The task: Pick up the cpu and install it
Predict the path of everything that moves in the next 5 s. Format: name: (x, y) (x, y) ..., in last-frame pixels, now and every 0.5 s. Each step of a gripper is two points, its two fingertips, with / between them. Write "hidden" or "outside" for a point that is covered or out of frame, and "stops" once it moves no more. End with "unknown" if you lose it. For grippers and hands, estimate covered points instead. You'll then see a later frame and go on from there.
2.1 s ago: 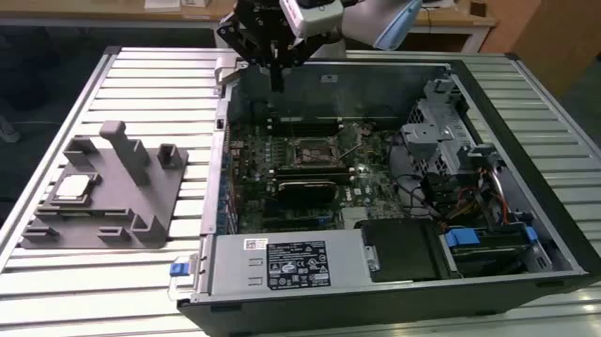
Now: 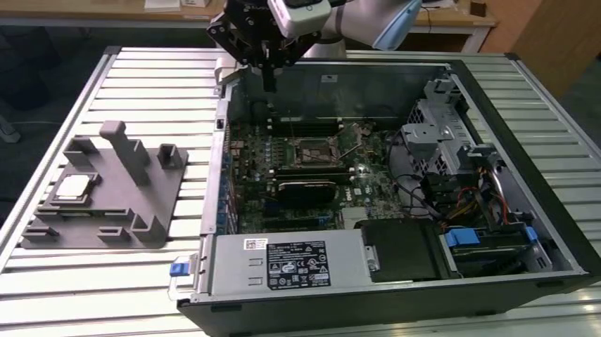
gripper: (270, 88)/(269, 88) (267, 88)/(266, 88) (264, 88)/(264, 88) (261, 88)/(261, 88) (258, 88)/(257, 88) (254, 88)/(254, 88) (251, 88)/(251, 88) (248, 88)/(248, 88) (246, 88)/(246, 88) (244, 88)/(243, 88) (240, 88)/(240, 88)

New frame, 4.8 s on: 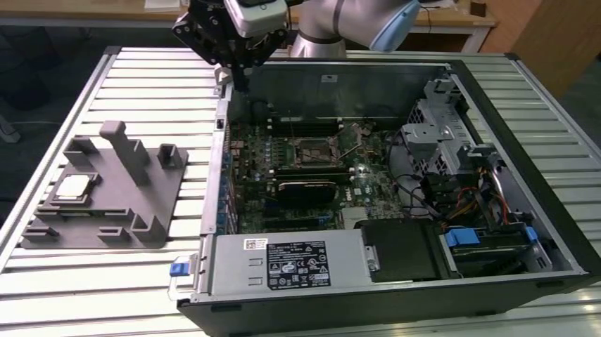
gripper: (242, 88)/(241, 88) (239, 88)/(238, 88) (235, 88)/(235, 88) (232, 88)/(232, 88) (227, 88)/(226, 88) (222, 88)/(222, 88) (216, 88)/(216, 88) (209, 88)/(209, 88) (202, 88)/(202, 88) (196, 88)/(195, 88) (187, 88)/(187, 88)

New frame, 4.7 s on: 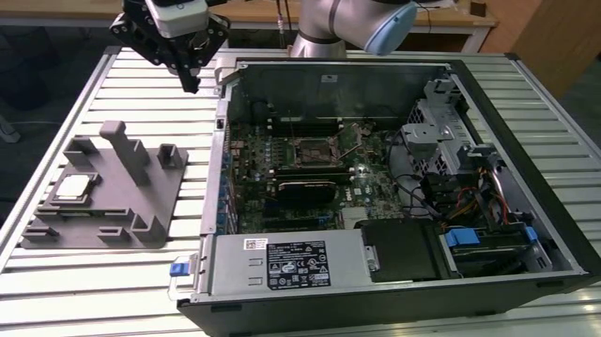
gripper: (193, 88)/(192, 88) (183, 88)/(182, 88) (173, 88)/(173, 88) (163, 88)/(162, 88) (153, 88)/(153, 88) (143, 88)/(143, 88) (133, 89)/(132, 89) (125, 90)/(125, 90) (119, 91)/(118, 91) (113, 92)/(113, 92) (107, 93)/(107, 93)

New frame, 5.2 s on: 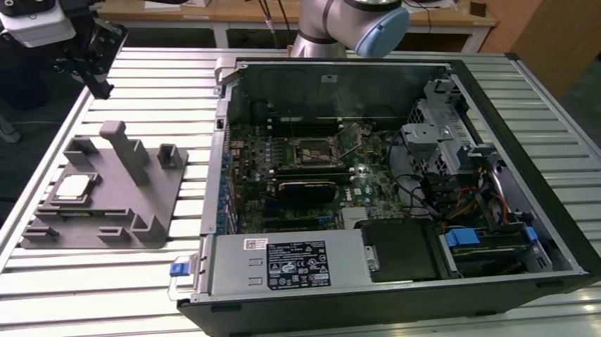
gripper: (105, 94)/(104, 94) (99, 95)/(98, 95) (92, 97)/(92, 97) (87, 99)/(86, 99) (82, 101)/(82, 101) (79, 103)/(78, 103) (76, 105)/(75, 105) (73, 107)/(73, 107) (71, 108)/(71, 108) (69, 110)/(69, 110) (69, 113)/(69, 113)

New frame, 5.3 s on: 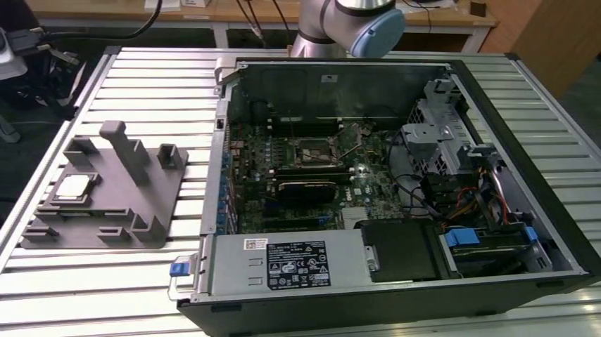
gripper: (70, 115)/(69, 115) (70, 117)/(70, 117) (71, 120)/(70, 120) (70, 123)/(70, 123) (70, 126)/(69, 126) (70, 127)/(69, 127) (70, 127)/(69, 127) (70, 127)/(69, 127) (68, 129)/(68, 129) (64, 131)/(64, 131) (61, 135)/(61, 135)

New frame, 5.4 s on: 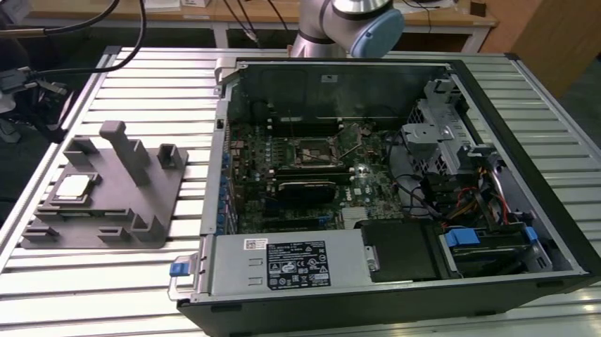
gripper: (60, 137)/(59, 137) (57, 141)/(56, 141) (56, 144)/(55, 144) (56, 148)/(56, 148) (58, 152)/(58, 152) (61, 155)/(60, 155) (63, 160)/(62, 160) (64, 164)/(64, 164) (65, 169)/(65, 169) (67, 173)/(67, 173) (69, 176)/(68, 176)

